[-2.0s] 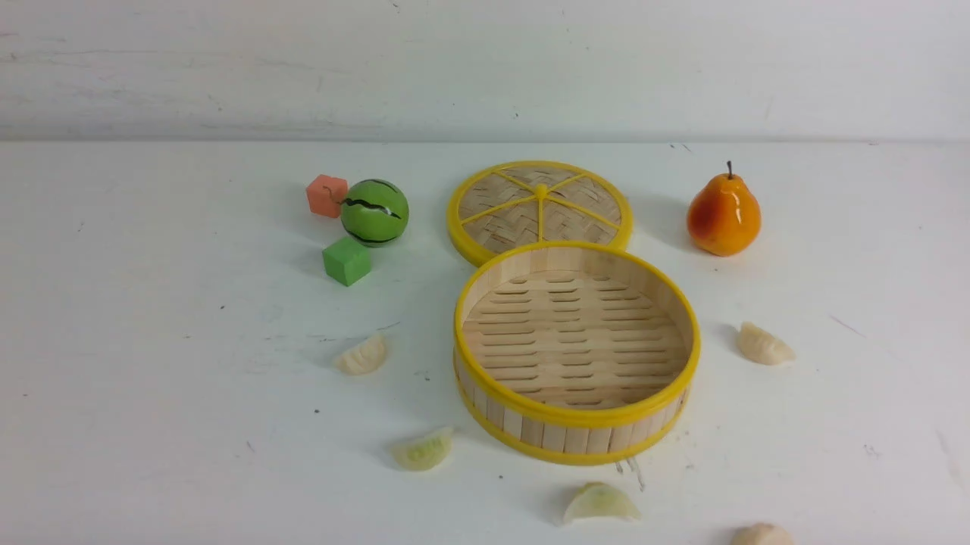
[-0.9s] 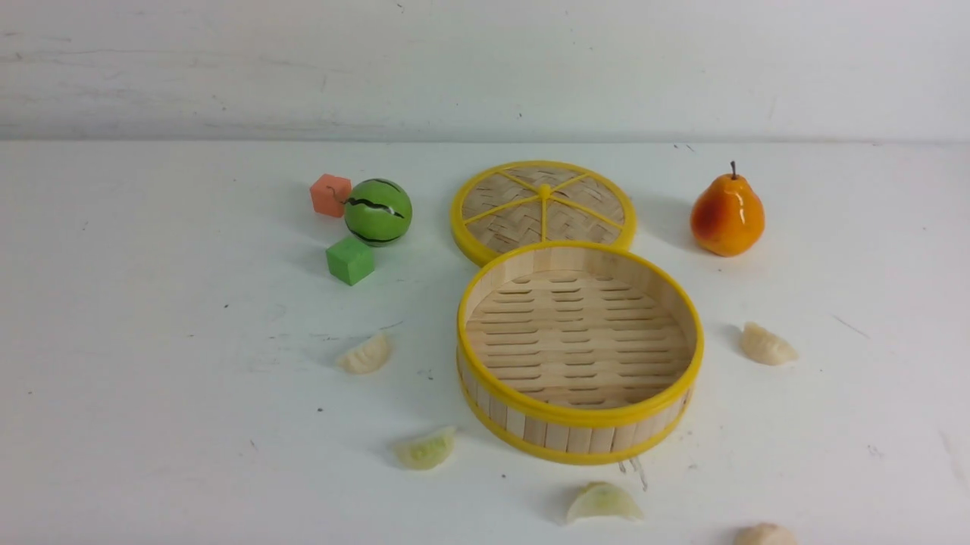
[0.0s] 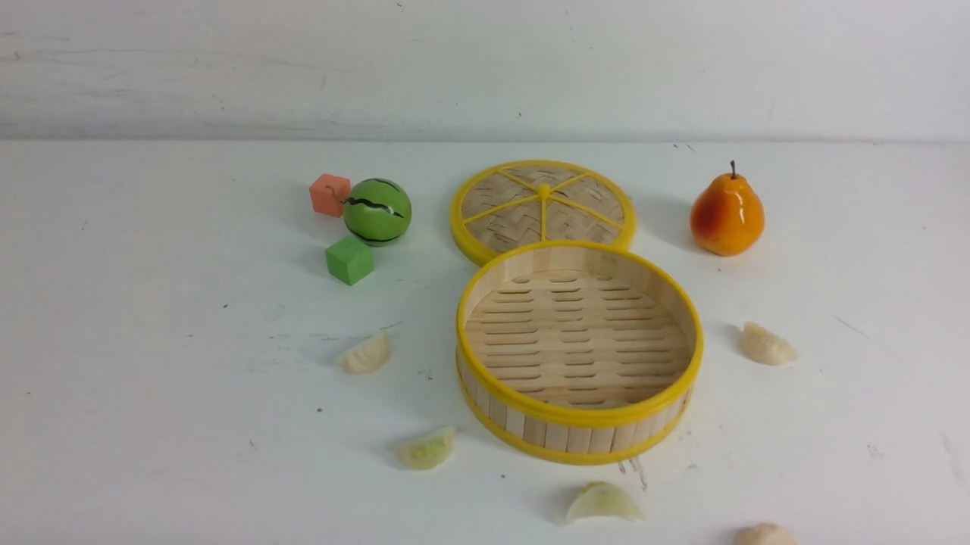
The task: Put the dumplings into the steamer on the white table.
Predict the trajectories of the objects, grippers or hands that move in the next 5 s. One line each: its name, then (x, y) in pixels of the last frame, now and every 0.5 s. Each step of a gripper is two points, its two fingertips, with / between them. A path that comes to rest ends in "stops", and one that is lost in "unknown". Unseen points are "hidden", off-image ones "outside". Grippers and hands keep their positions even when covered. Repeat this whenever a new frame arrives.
white dumpling: (365, 356) (365, 356) (365, 356) (365, 356) (365, 356) (365, 356) (357, 358) (395, 258) (502, 276) (600, 318) (599, 318)
robot's left gripper: outside outside outside outside (226, 365)/(230, 365) (325, 326)/(384, 343) (342, 360)/(384, 375) (372, 283)/(393, 288) (583, 301)/(607, 306) (588, 317)/(628, 322) (562, 115)/(639, 127)
robot's right gripper: outside outside outside (954, 351)/(954, 350) (815, 418)/(816, 417) (830, 445)/(832, 443) (840, 458)/(843, 456) (840, 454)/(844, 451) (875, 494)/(880, 489) (926, 497)/(931, 491) (926, 498)/(932, 491)

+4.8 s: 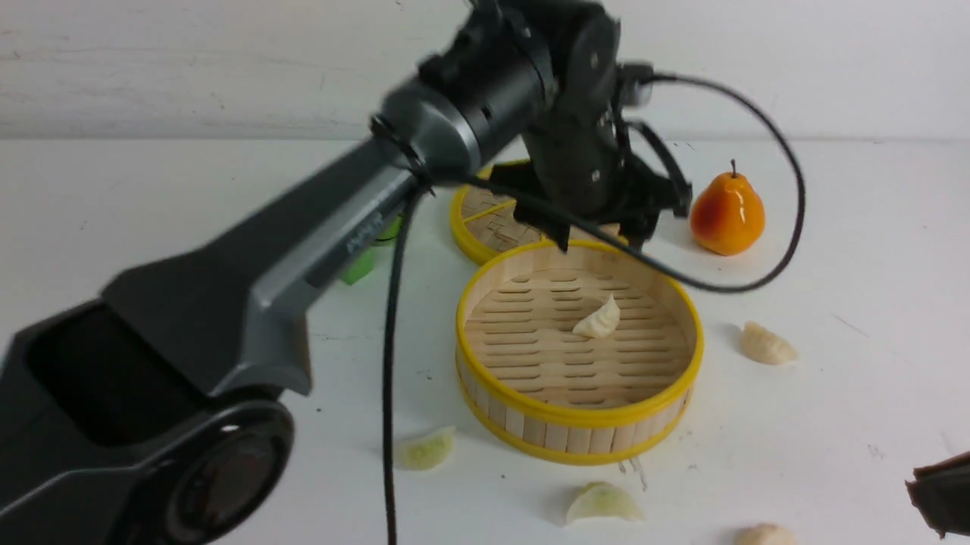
pale green dumpling: (427, 450) (427, 450) (427, 450) hidden hidden hidden (530, 295) (542, 301) (553, 307) stops
robot's left gripper: (574, 237)/(640, 246) (371, 169)/(445, 191) (358, 406)/(393, 449) (405, 447)/(433, 484) (420, 446)/(430, 456) (451, 246)/(469, 251) (529, 285)/(544, 288) (547, 314)/(572, 318) (516, 209)/(577, 224) (339, 273)/(347, 276) outside
robot's right gripper: (927, 499)/(933, 492) (916, 496)/(921, 489) (908, 488)/(915, 479) (908, 488)/(917, 478) (907, 494)/(916, 484) (903, 478)/(913, 467) (904, 482)/(914, 471) (905, 481)/(915, 470) (903, 460)/(908, 454) (785, 532)/(785, 530) (673, 514)/(673, 514)

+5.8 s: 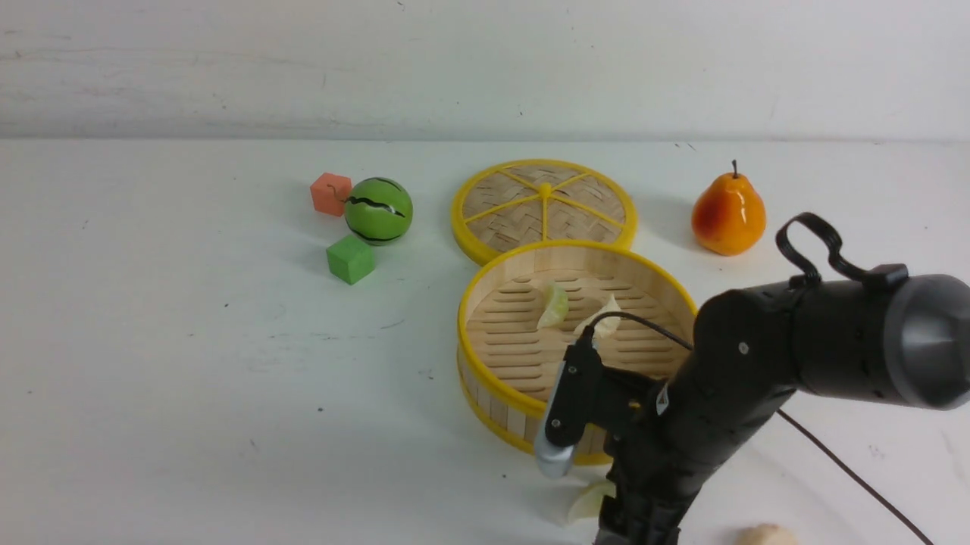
pale green dumpling: (603, 503) (560, 371) hidden hidden (527, 357) stops
cream dumpling: (764, 537) (764, 537) (764, 537) (764, 537) (764, 537) hidden hidden hidden (665, 316) hidden (590, 366)
robot's right gripper: outside/(618, 484) (592, 482)/(600, 461) (533, 339)/(551, 328) (534, 375)/(567, 356) (709, 405)/(765, 371) (743, 537)/(818, 530) outside (727, 484)/(750, 481) (615, 343)/(635, 338) (586, 377)/(618, 368) (752, 290)/(815, 271)

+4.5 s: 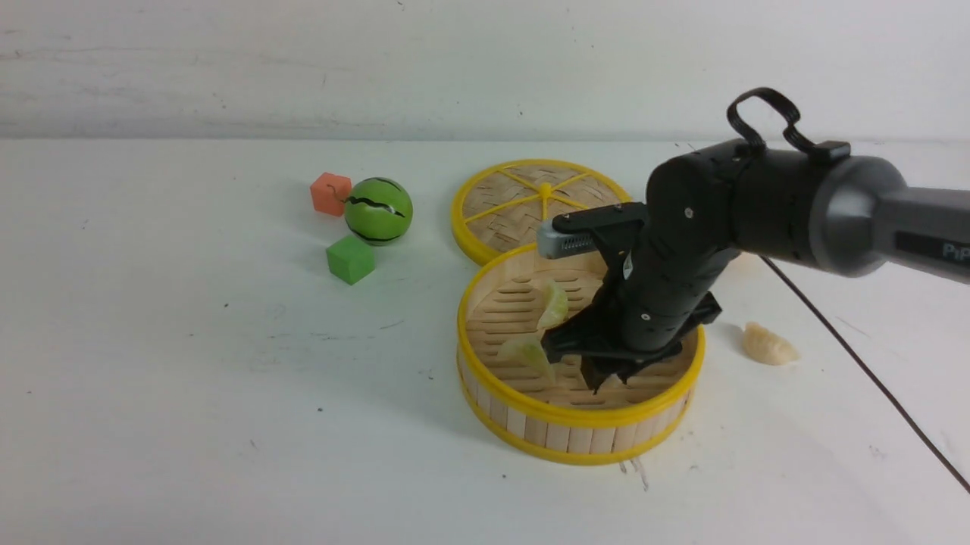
cream dumpling: (767, 345) (757, 337) (727, 311) (697, 285) (665, 295) (637, 354) (627, 362) stops
robot's right gripper: (588, 377)/(616, 369) (736, 287)/(799, 268) (753, 350)/(790, 325) (757, 348)/(771, 336) (621, 310)/(637, 299) (615, 353)/(643, 340) (660, 244)/(690, 232) (822, 250)/(822, 250) outside outside outside

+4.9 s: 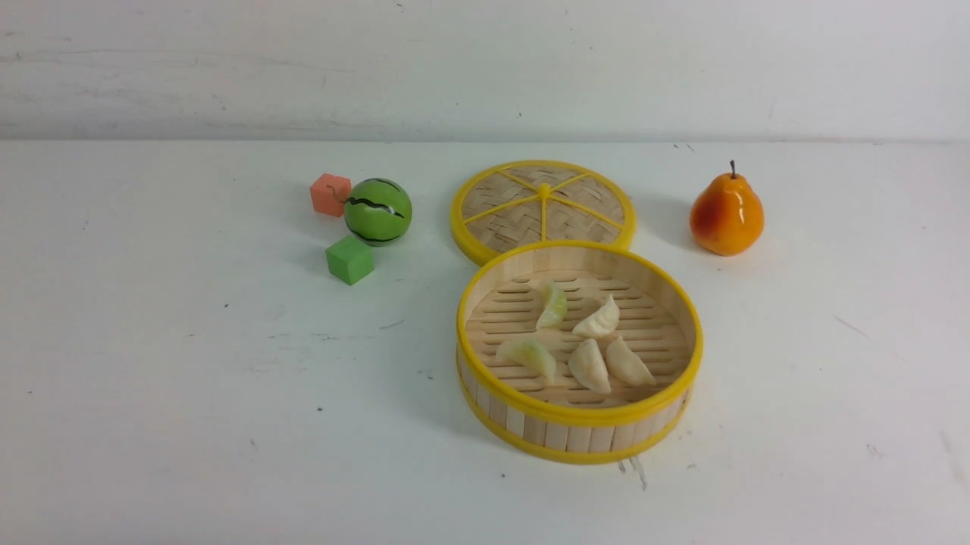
robot's left gripper: outside outside outside outside (106, 479)/(112, 482) outside outside stops

